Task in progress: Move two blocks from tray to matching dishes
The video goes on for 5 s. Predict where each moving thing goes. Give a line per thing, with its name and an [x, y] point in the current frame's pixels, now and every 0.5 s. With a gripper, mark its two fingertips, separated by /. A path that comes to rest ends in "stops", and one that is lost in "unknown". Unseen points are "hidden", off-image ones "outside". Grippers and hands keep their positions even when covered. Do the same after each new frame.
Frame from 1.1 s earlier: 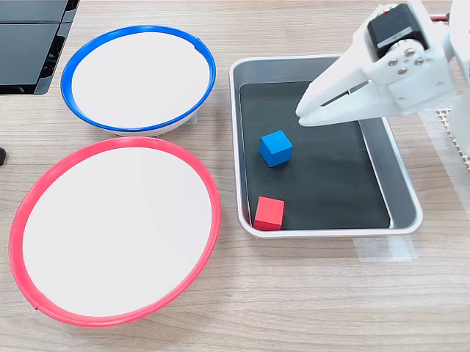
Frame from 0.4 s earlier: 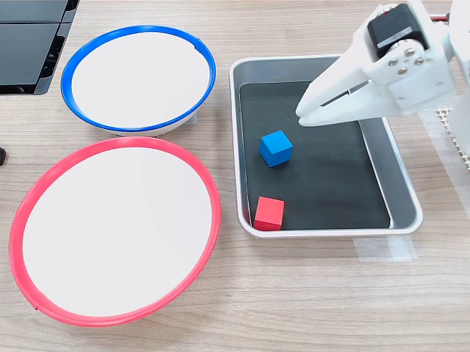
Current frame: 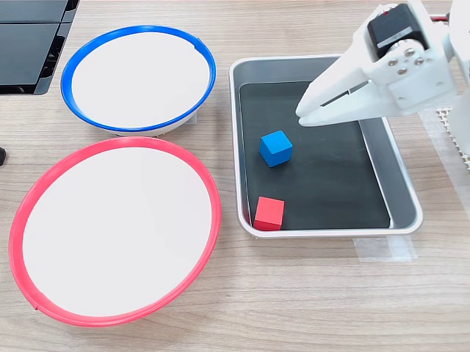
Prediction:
blue cube: [276, 149] [276, 149] [276, 149] [288, 147] [193, 119] [118, 97] [123, 96] [129, 95] stops
red cube: [269, 214] [269, 214] [269, 214] [269, 214] [269, 214] [269, 214] [269, 214] [269, 214] [269, 214] [269, 214] [285, 216]
gripper: [284, 119]/[283, 119] [297, 117]/[296, 117] [296, 129]/[274, 138] [293, 142]/[291, 144] [169, 56]/[166, 56] [180, 82]/[174, 82] [294, 169]/[284, 175] [305, 201]/[283, 198] [299, 196]/[275, 190] [298, 205]/[273, 199] [301, 209]/[295, 209]

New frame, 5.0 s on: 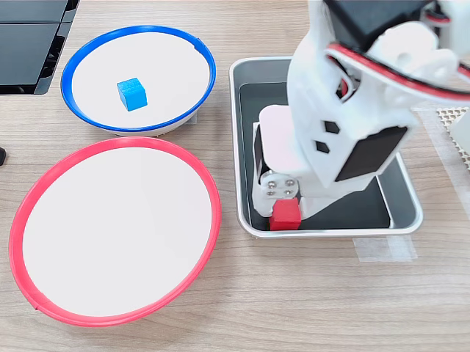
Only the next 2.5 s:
red cube: [285, 216] [149, 194] [98, 219] [112, 218] stops
gripper: [301, 209]/[295, 209] [161, 203]/[157, 203] [131, 186]/[117, 185] [246, 98]/[246, 97] [283, 124]/[283, 124] [284, 125]/[284, 125]

